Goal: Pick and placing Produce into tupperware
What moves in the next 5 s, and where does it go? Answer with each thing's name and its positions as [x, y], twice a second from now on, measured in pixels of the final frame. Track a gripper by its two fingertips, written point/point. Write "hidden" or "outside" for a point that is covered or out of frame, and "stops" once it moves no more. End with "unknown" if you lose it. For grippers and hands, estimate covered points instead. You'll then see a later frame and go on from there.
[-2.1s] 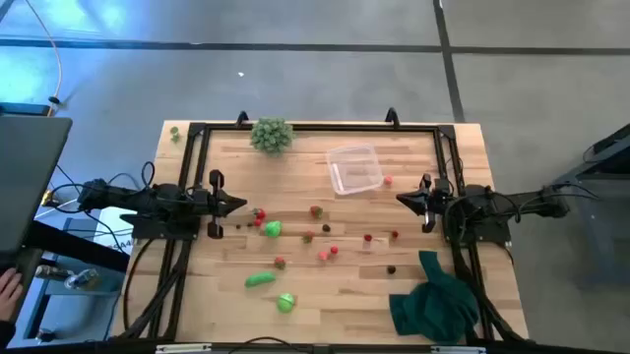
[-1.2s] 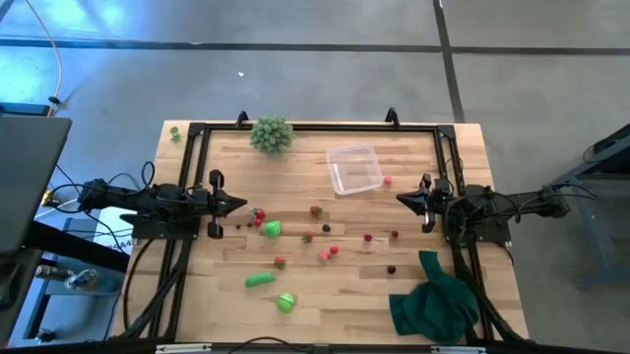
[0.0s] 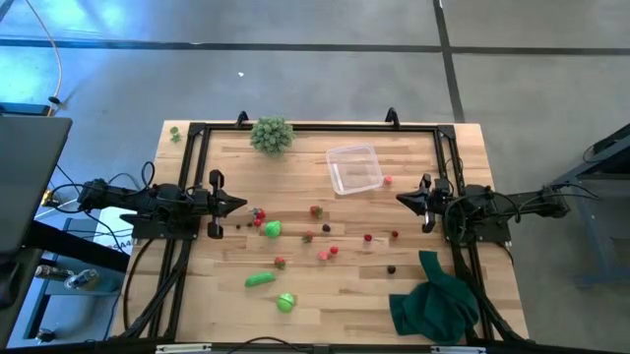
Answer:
clear plastic container: [354, 169] [354, 169] [354, 169] [354, 169] [354, 169] [354, 169] [354, 169] [354, 169] [354, 169] [354, 183] [348, 200]
robot's left gripper: [247, 203]/[247, 204] [247, 203]/[247, 204] [247, 202]/[247, 202] [235, 190]/[235, 190] [221, 173]/[221, 173] [216, 162]/[217, 163] [242, 175]/[242, 175] [254, 169]/[254, 169] [256, 157]/[256, 157] [253, 166]/[253, 166] [253, 167]/[253, 167]
robot's right gripper: [396, 197]/[396, 197] [396, 197]/[396, 197] [396, 197]/[396, 197] [399, 193]/[399, 193] [415, 169]/[415, 169] [424, 158]/[424, 158] [396, 142]/[396, 142] [358, 147]/[358, 147] [348, 180]/[348, 180] [341, 204]/[341, 204] [330, 222]/[330, 222]

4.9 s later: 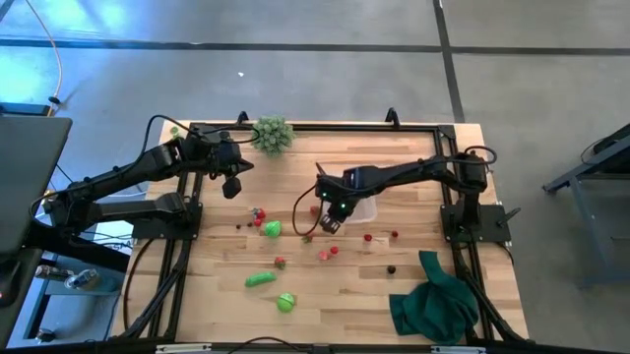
clear plastic container: [349, 200] [343, 204] [334, 207] [329, 208] [328, 207] [328, 190] [328, 181] stops
red strawberry: [316, 211] [312, 211] hidden [298, 209] stops
robot's left gripper: [253, 167]/[253, 167] [253, 167]/[253, 167] [251, 169]/[251, 169] [251, 169]/[251, 170] [251, 169]/[251, 169] [251, 169]/[251, 169] [250, 168]/[250, 168] [253, 165]/[253, 165] [251, 162]/[251, 162] [237, 179]/[237, 179] [237, 182]/[237, 182]
robot's right gripper: [333, 221]/[333, 221] [323, 222]/[323, 222] [306, 220]/[306, 220] [322, 210]/[322, 210] [330, 189]/[330, 189] [327, 171]/[327, 171] [325, 162]/[325, 162] [326, 166]/[326, 166] [376, 131]/[376, 131] [390, 160]/[390, 160] [384, 177]/[384, 177]

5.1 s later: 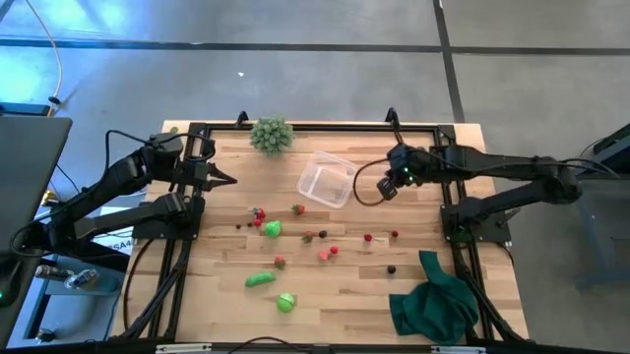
green brussels sprout: [273, 229] [273, 229] [279, 231] [286, 230] [291, 225] [293, 223] stops
robot's right gripper: [386, 174]/[386, 174] [393, 166]/[393, 166] [386, 178]/[391, 176] [381, 180]/[392, 176] [382, 184]/[392, 180] [382, 186]/[391, 182] [382, 185]/[388, 182] [382, 184]/[387, 182] [360, 157]/[363, 156] [335, 140]/[338, 138] [325, 178]/[328, 174]

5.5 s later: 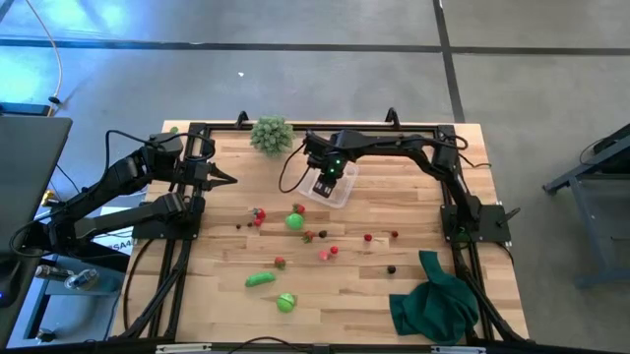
robot's right gripper: [325, 186]/[328, 182] [325, 185]/[328, 180] [327, 185]/[330, 178] [354, 168]/[359, 161] [395, 217]/[399, 210] [399, 232]/[401, 225] [395, 237]/[399, 228] [393, 241]/[397, 231] [392, 240]/[395, 232] [394, 238]/[395, 234] [387, 234]/[388, 232]

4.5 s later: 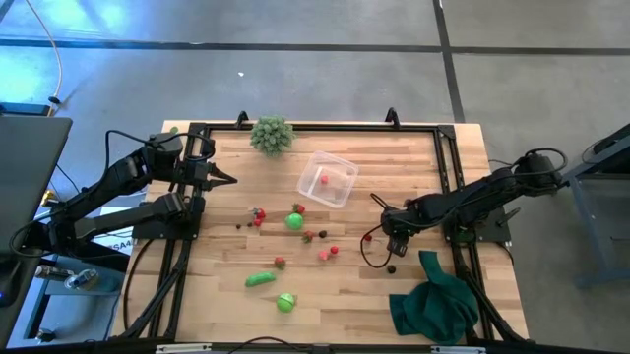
robot's right gripper: [394, 238]/[395, 234] [388, 235]/[389, 232] [359, 213]/[360, 210] [335, 157]/[336, 155] [332, 172]/[333, 170] [336, 180]/[337, 178] [334, 182]/[336, 179] [332, 182]/[335, 178] [345, 160]/[348, 155] [379, 189]/[383, 184] [376, 237]/[377, 232]

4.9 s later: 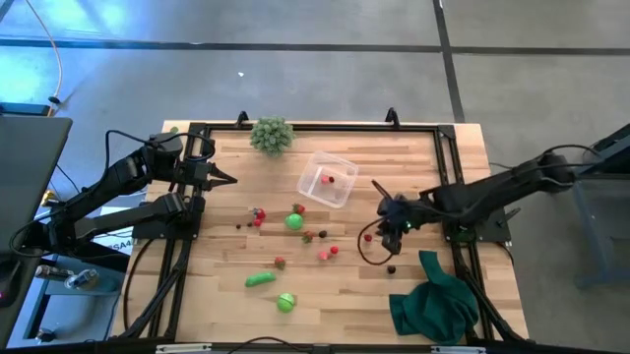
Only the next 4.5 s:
robot's right gripper: [377, 234]/[378, 229] [375, 238]/[377, 233] [367, 242]/[370, 233] [367, 244]/[370, 234] [367, 244]/[369, 234] [365, 243]/[366, 237] [366, 242]/[368, 237] [366, 241]/[367, 238] [344, 221]/[346, 217] [333, 165]/[335, 162]

